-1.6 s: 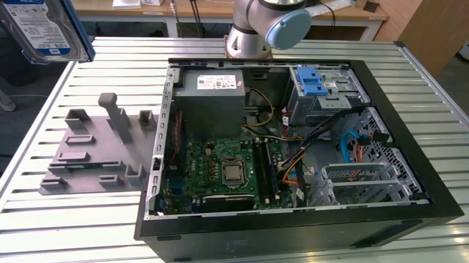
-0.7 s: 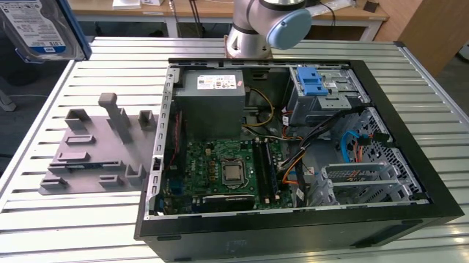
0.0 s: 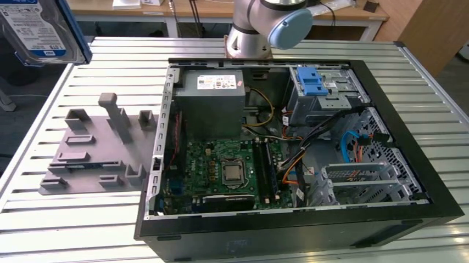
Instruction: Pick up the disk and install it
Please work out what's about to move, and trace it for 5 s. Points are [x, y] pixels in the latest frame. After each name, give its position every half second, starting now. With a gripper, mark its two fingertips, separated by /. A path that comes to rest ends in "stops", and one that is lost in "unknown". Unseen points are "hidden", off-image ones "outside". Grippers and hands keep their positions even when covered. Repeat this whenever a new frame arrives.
hard disk in blue caddy: [42, 22] [42, 23] [42, 25] [42, 27] [45, 28] [48, 30] [51, 31] [55, 33] [57, 36] [59, 38] [60, 41]
gripper: outside outside [5, 0]/outside [3, 3]/outside [6, 5]/outside [11, 6]/[2, 15] [16, 8]/[6, 17] [19, 10]/[10, 19] [22, 12]/[13, 22] [24, 15]/[14, 25] [24, 18]/[14, 28]

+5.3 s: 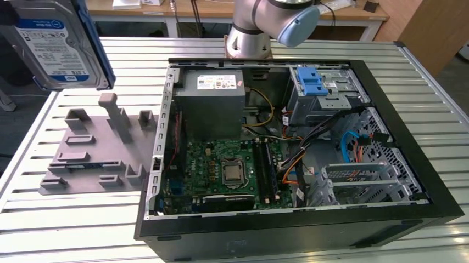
hard disk in blue caddy: [62, 42] [66, 44] [71, 45] [75, 47] [82, 48] [88, 48] [95, 49] [102, 49] [110, 49] [118, 49] [126, 50]
gripper: [25, 19]/[15, 29] [30, 21]/[20, 31] [36, 22]/[27, 33] [41, 23]/[32, 34] [47, 24]/[38, 35] [55, 25]/[47, 36] [64, 25]/[56, 37] [73, 26]/[66, 37] [81, 26]/[74, 37] [89, 26]/[83, 37] [98, 26]/[93, 37]

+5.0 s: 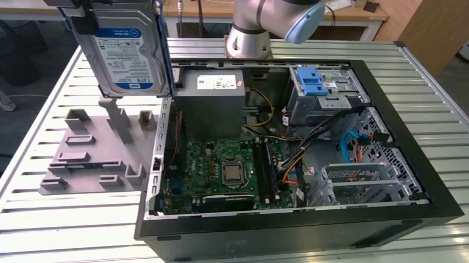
hard disk in blue caddy: [126, 50] [135, 50] [143, 50] [153, 50] [158, 51] [162, 52] [166, 53] [173, 55] [179, 56] [190, 57] [200, 58]
gripper: [98, 26]/[93, 37] [108, 26]/[103, 37] [119, 26]/[114, 37] [128, 27]/[124, 38] [134, 28]/[130, 39] [138, 29]/[134, 40] [142, 30]/[138, 42] [147, 32]/[143, 43] [155, 33]/[152, 44] [166, 34]/[164, 45] [177, 35]/[175, 47]

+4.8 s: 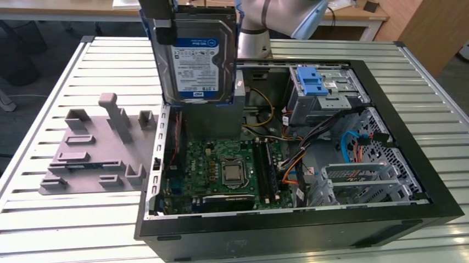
hard disk in blue caddy: [196, 58] [204, 59] [212, 59] [220, 60] [228, 61] [234, 62] [239, 63] [245, 64] [250, 65] [257, 67] [264, 68]
gripper: [172, 35]/[170, 46] [184, 36]/[183, 47] [192, 37]/[192, 49] [199, 38]/[199, 49] [205, 39]/[205, 51] [210, 40]/[210, 52] [215, 41]/[215, 53] [220, 41]/[221, 53] [226, 42]/[227, 55] [233, 44]/[234, 56] [240, 45]/[242, 57]

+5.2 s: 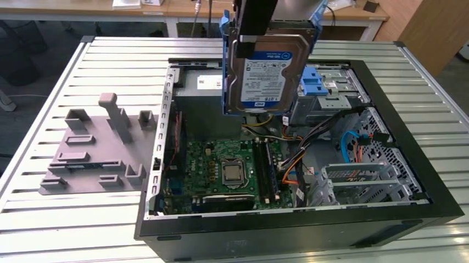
hard disk in blue caddy: [267, 69] [269, 74] [271, 79] [273, 83] [276, 89] [280, 92] [287, 94] [291, 96] [295, 98] [298, 99] [301, 101]
gripper: [242, 45]/[244, 58] [244, 49]/[246, 62] [245, 55]/[248, 68] [247, 59]/[249, 73] [248, 64]/[250, 78] [254, 66]/[257, 81] [262, 68]/[266, 83] [264, 74]/[268, 89] [269, 75]/[273, 91] [274, 76]/[278, 91] [275, 76]/[279, 91]

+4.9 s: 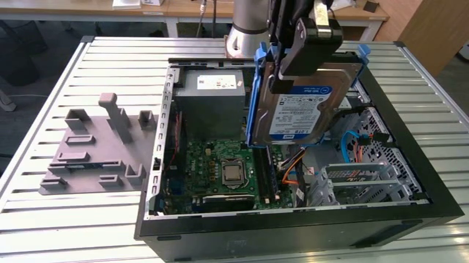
hard disk in blue caddy: [300, 101] [302, 102] [303, 104] [304, 106] [307, 109] [310, 112] [313, 115] [318, 119] [325, 122] [331, 124] [333, 127]
gripper: [275, 76]/[279, 91] [275, 76]/[279, 92] [276, 79]/[280, 95] [278, 80]/[283, 97] [283, 81]/[287, 98] [284, 84]/[289, 101] [285, 91]/[291, 108] [290, 93]/[296, 111] [300, 97]/[306, 114] [305, 97]/[311, 114] [307, 99]/[313, 117]

